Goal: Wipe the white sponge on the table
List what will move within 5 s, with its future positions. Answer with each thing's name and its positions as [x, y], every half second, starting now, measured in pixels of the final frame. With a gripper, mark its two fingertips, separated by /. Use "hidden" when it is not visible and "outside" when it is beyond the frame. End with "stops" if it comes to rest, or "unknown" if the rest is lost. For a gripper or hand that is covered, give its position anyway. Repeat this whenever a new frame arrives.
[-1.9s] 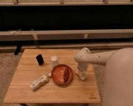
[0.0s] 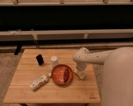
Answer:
white sponge: [80, 74] [79, 74] [80, 74] [80, 74] [79, 75] [80, 77] [80, 78] [81, 78] [83, 77] stops
robot's right gripper: [80, 72]/[80, 71] [79, 72]/[80, 71] [80, 71]/[80, 71] [79, 72]/[81, 70] [78, 72]/[79, 72] [79, 75]/[79, 75] [79, 76]/[80, 75] [81, 76]/[81, 75] [83, 75]/[83, 75] [83, 74]/[84, 74] [83, 74]/[83, 74]

